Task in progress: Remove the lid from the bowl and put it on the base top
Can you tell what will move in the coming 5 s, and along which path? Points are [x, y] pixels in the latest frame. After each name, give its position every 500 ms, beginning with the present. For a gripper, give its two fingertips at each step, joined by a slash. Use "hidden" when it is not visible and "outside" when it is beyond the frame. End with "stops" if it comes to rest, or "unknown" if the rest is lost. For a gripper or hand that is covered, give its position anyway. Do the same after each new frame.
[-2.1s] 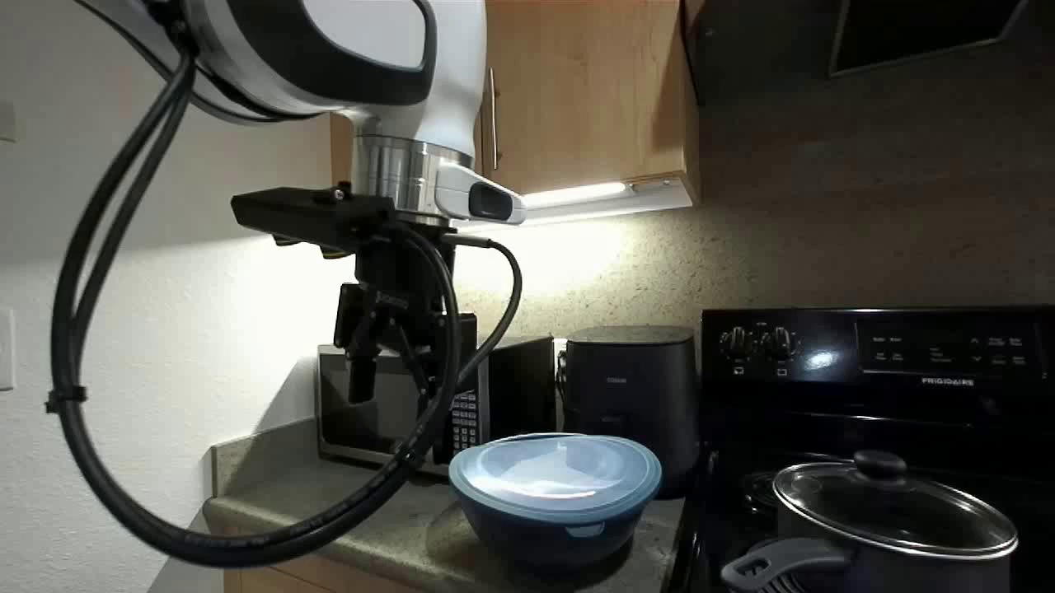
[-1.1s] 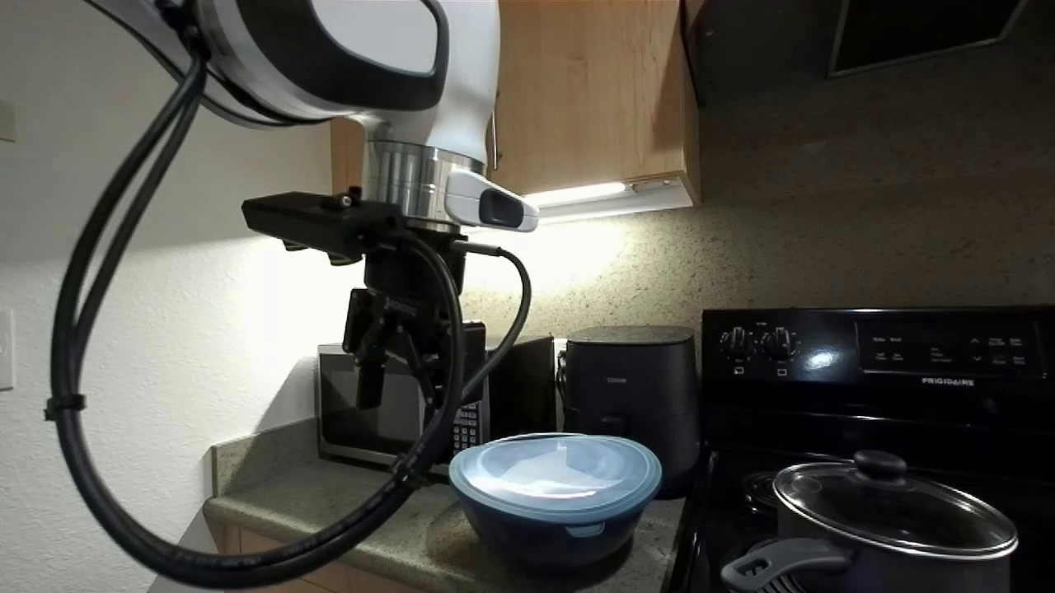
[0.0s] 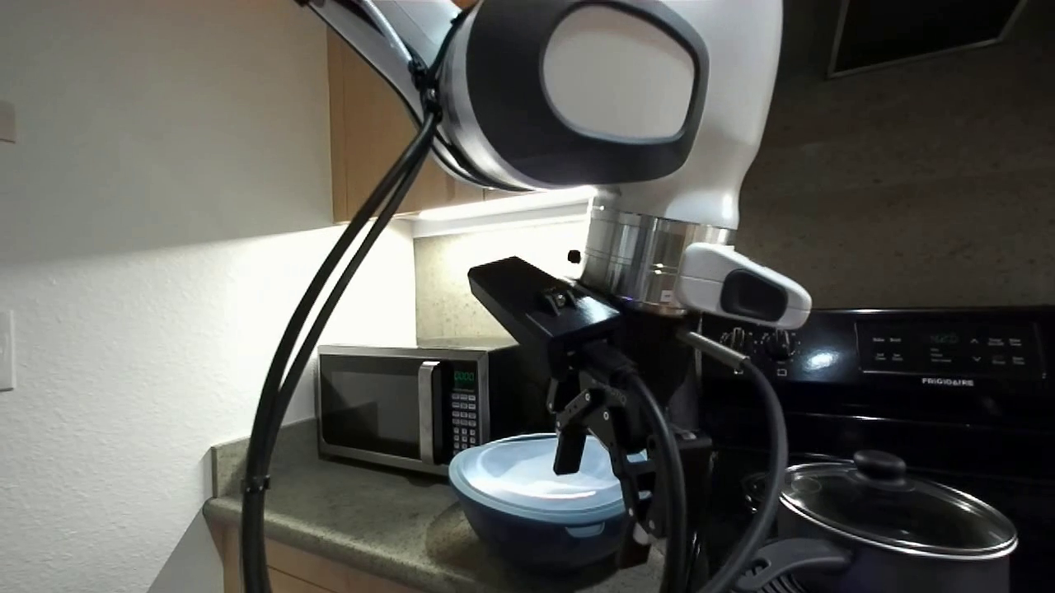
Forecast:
gripper: [629, 561]/[570, 478] [659, 588]/[616, 511] outside/[658, 560] [639, 591]/[592, 518] [618, 580]/[573, 506] outside/[579, 537] [584, 541]/[557, 468] [582, 537]/[557, 463] [593, 547]/[577, 473] [598, 559]/[582, 488] [594, 528]/[584, 485]

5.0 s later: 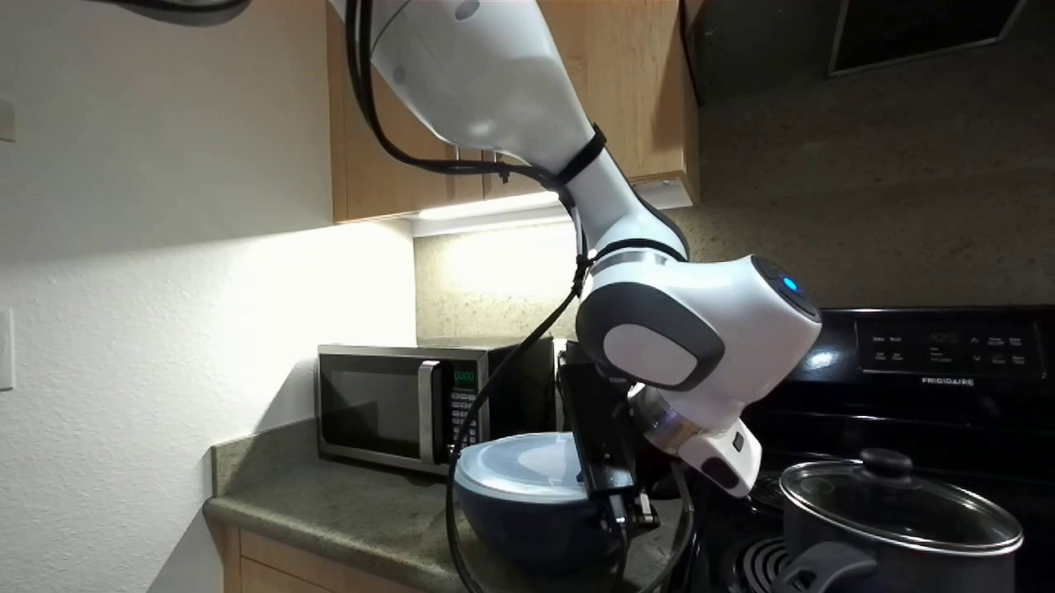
translucent blue-rimmed lid: [556, 468] [552, 464] [549, 460] [549, 462] [552, 470] [556, 456] [541, 433] [512, 410] [492, 403] [430, 426] [342, 459]
gripper: [594, 528]/[584, 485] [587, 505]/[581, 479] [583, 493]/[577, 468] [576, 502]/[569, 478] [579, 528]/[574, 507] [578, 438]/[577, 435] [562, 379]/[561, 375] [537, 360]/[536, 356] [523, 352]/[521, 348] [479, 353]/[476, 350] [322, 408]/[319, 405]

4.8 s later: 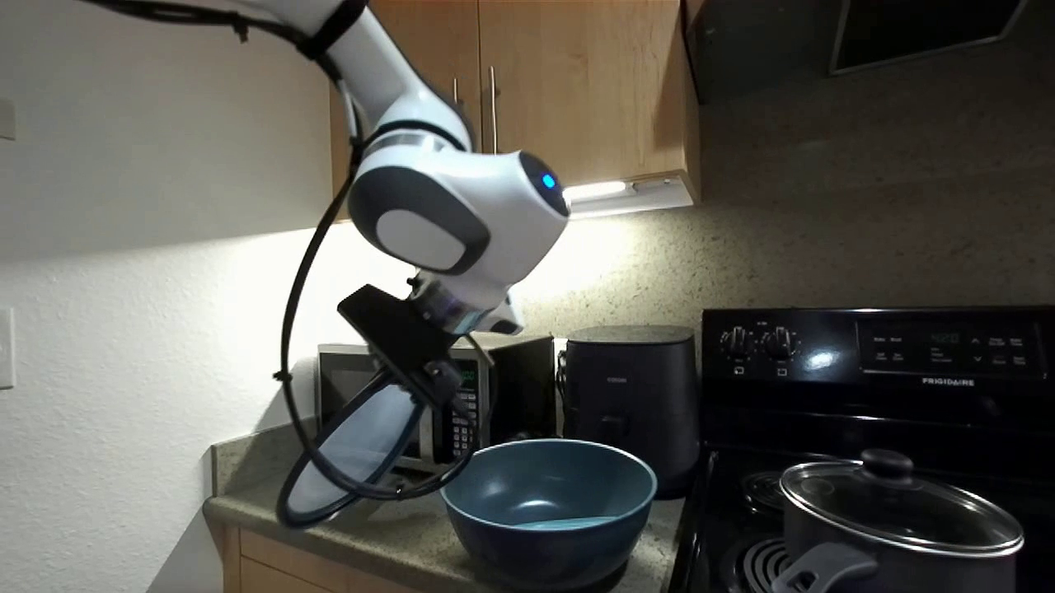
translucent blue-rimmed lid: [354, 445] [322, 480] [333, 494] [345, 472] [313, 460] [322, 468] [330, 476] [351, 479] [373, 480] [371, 493] [358, 539]
large blue bowl: [549, 512] [549, 512] [549, 512] [549, 512] [549, 512] [550, 512] [550, 512] [561, 509] [580, 505] [592, 506] [590, 509]
gripper: [378, 386]/[376, 384] [302, 425]/[299, 423] [370, 431]/[367, 429] [390, 423]/[388, 421] [323, 382]/[321, 380] [325, 391]/[323, 388] [365, 425]/[363, 422] [376, 425]/[374, 423] [434, 435]/[419, 420] [452, 430]/[419, 400] [448, 399]/[409, 368]

